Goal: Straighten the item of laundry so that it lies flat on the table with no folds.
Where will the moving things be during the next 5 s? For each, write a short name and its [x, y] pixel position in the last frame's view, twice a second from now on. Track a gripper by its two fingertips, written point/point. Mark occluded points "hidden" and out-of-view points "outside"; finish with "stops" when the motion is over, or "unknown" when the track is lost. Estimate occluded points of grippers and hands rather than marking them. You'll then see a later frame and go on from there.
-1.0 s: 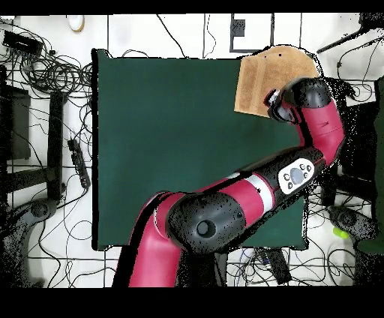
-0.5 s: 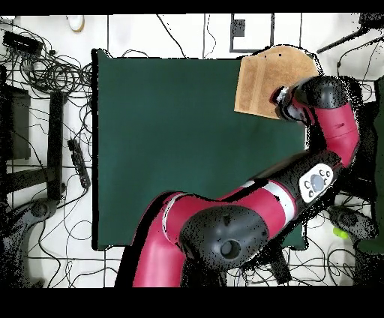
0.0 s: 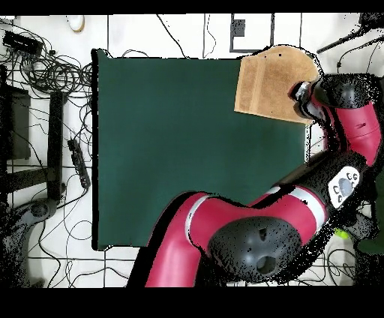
gripper: [297, 95]/[307, 102] [298, 86]/[308, 92] [274, 82]/[284, 89] [264, 86]/[274, 92] [256, 97]/[266, 103] [256, 94]/[266, 100] [259, 80]/[268, 86] [258, 80]/[267, 86] [254, 84]/[262, 92] [260, 94]/[268, 103] [288, 104]/[296, 113]

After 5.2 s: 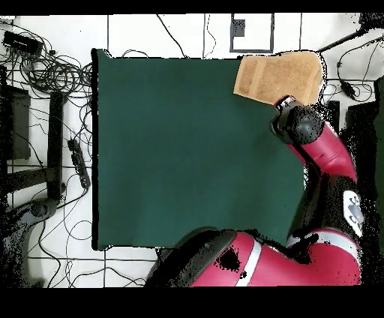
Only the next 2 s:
gripper: [291, 102]/[299, 111] [293, 94]/[301, 101] [297, 77]/[305, 85] [278, 72]/[287, 79] [268, 70]/[276, 79]

